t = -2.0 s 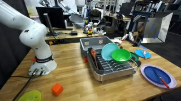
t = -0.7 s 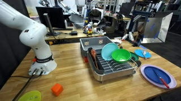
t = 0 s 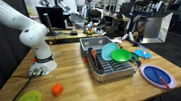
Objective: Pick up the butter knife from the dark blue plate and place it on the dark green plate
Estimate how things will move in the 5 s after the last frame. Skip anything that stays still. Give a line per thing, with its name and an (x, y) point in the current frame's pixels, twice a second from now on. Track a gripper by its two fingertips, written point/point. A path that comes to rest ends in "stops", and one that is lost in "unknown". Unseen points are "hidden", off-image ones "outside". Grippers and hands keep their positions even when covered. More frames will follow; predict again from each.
gripper: outside/(171, 3) outside/(170, 5) (178, 23)/(164, 19) (180, 31)/(165, 27) (180, 32)/(165, 28) (179, 48)/(164, 46) (179, 54)/(164, 51) (178, 55)/(163, 52) (173, 65)/(160, 64) (173, 72)/(161, 73) (173, 72)/(161, 73)

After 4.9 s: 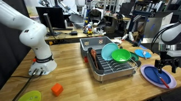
butter knife with red handle: (161, 79) (161, 79) (161, 79) (161, 79) (161, 79) (161, 79) (159, 79) (157, 74) (161, 65) (160, 58) (159, 55)
gripper: (173, 72)/(161, 73) (171, 74)/(158, 74) (170, 78)/(157, 78) (168, 80)/(156, 79) (167, 82)/(155, 80) (163, 82)/(157, 81) (161, 82)/(158, 81) (159, 78)/(156, 77) (162, 68)/(160, 68) (162, 59)/(161, 59) (161, 58)/(159, 58)

